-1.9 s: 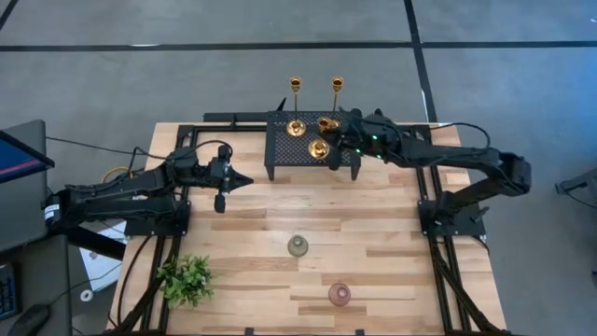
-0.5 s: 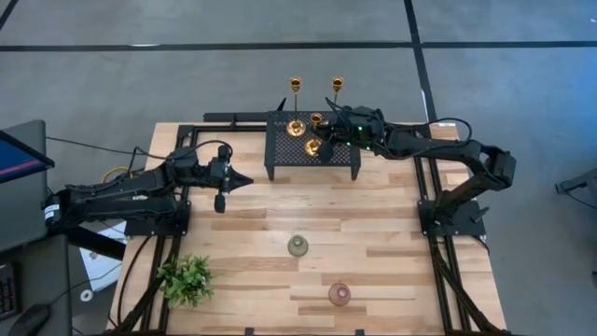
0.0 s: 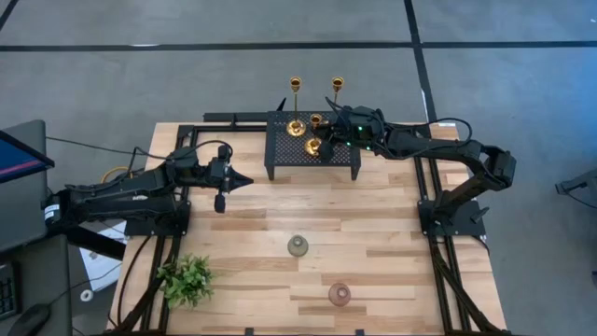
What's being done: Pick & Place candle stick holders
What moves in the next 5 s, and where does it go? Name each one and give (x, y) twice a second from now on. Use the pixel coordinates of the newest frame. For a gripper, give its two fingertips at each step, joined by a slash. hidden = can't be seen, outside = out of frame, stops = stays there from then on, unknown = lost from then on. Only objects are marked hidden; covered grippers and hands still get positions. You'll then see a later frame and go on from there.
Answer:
robot's left gripper: (252, 180)/(252, 181) (252, 180)/(252, 181) (252, 180)/(252, 181) (252, 180)/(252, 181) (252, 180)/(252, 181) (252, 180)/(252, 181) (252, 180)/(252, 181) (252, 180)/(252, 181) (252, 180)/(252, 181) (255, 197)/(255, 197) (263, 224)/(263, 224)
robot's right gripper: (311, 130)/(312, 128) (309, 134)/(311, 130) (309, 133)/(313, 127) (311, 130)/(314, 125) (312, 130)/(314, 126) (312, 130)/(314, 127) (311, 137)/(315, 130) (320, 141)/(326, 130) (333, 169)/(335, 163) (334, 190)/(334, 190) (330, 201)/(330, 201)

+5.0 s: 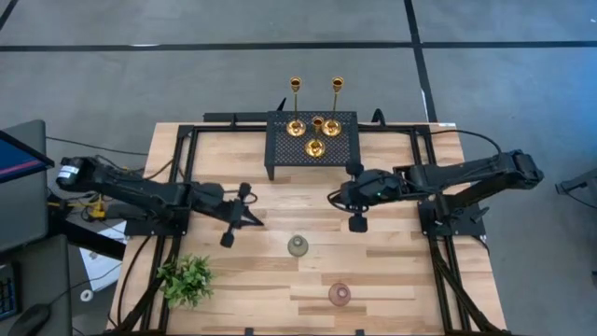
green glass candle holder: (298, 245) (298, 245) (298, 245) (298, 245) (298, 245) (298, 245) (298, 245) (298, 245) (298, 245) (297, 239) (296, 231)
robot's left gripper: (263, 224)/(263, 224) (264, 231)/(264, 231) (271, 234)/(271, 234) (286, 231)/(285, 238) (298, 229)/(294, 247) (303, 234)/(298, 253) (306, 233)/(301, 254) (308, 235)/(304, 253) (307, 239)/(304, 250) (307, 238)/(305, 247) (304, 225)/(303, 233)

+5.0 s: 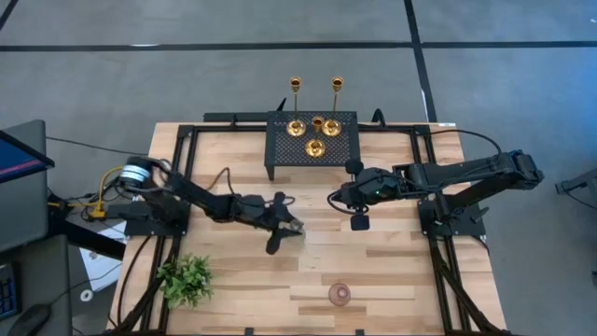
green glass candle holder: (296, 231) (285, 186) (283, 153) (284, 144) stops
robot's left gripper: (304, 225)/(303, 233) (289, 176)/(290, 185) (285, 137)/(288, 145) (284, 131)/(289, 138) (285, 134)/(289, 140) (285, 133)/(290, 140) (285, 131)/(292, 140) (284, 126)/(294, 138) (276, 113)/(287, 129) (288, 146)/(289, 151) (286, 170)/(286, 170)
robot's right gripper: (332, 199)/(332, 199) (333, 199)/(333, 199) (333, 193)/(333, 193) (334, 190)/(334, 190) (334, 190)/(334, 190) (334, 190)/(334, 190) (334, 190)/(334, 190) (334, 190)/(334, 190) (335, 191)/(335, 191) (344, 192)/(344, 192) (357, 206)/(357, 206)

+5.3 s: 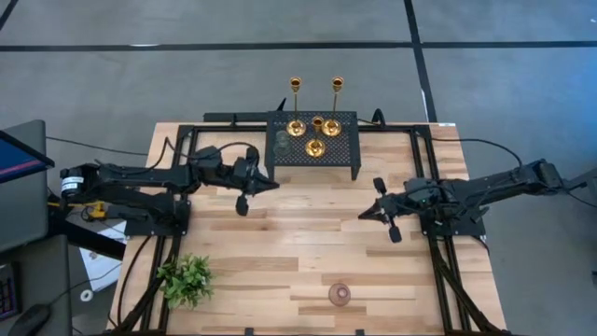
robot's left gripper: (278, 184)/(278, 184) (272, 198)/(272, 198) stops
robot's right gripper: (358, 218)/(358, 218) (365, 237)/(365, 237) (372, 248)/(372, 248) (370, 255)/(370, 255) (362, 258)/(362, 257) (355, 285)/(348, 275) (347, 299)/(336, 283) (347, 307)/(334, 287) (344, 313)/(331, 293) (339, 305)/(330, 290) (335, 299)/(332, 293)

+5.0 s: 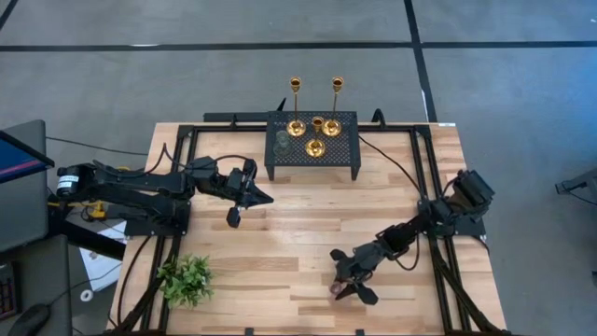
pink glass candle holder: (338, 291) (332, 275) (329, 250) (332, 207) (335, 164) (344, 148) (345, 143) stops
robot's right gripper: (335, 299)/(332, 293) (328, 282)/(325, 276) (327, 255)/(324, 248) (328, 212)/(327, 204) (331, 164)/(333, 158) (341, 142)/(344, 137) (339, 140)/(343, 136) (334, 139)/(338, 134) (335, 140)/(339, 135) (335, 144)/(343, 133) (347, 156)/(352, 144)

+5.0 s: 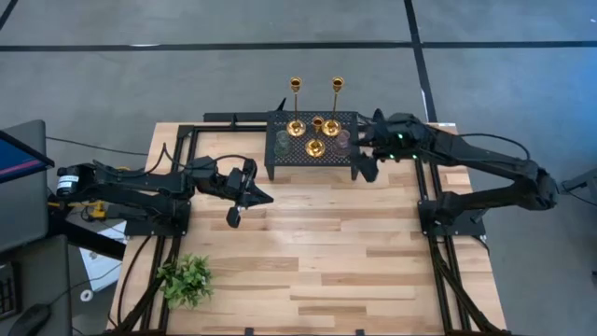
robot's right gripper: (347, 156)/(352, 144) (340, 180)/(340, 178) (326, 182)/(327, 182) (329, 172)/(329, 172) (337, 155)/(337, 155) (332, 152)/(332, 152) (334, 143)/(334, 143) (327, 141)/(327, 141) (330, 139)/(330, 139) stops

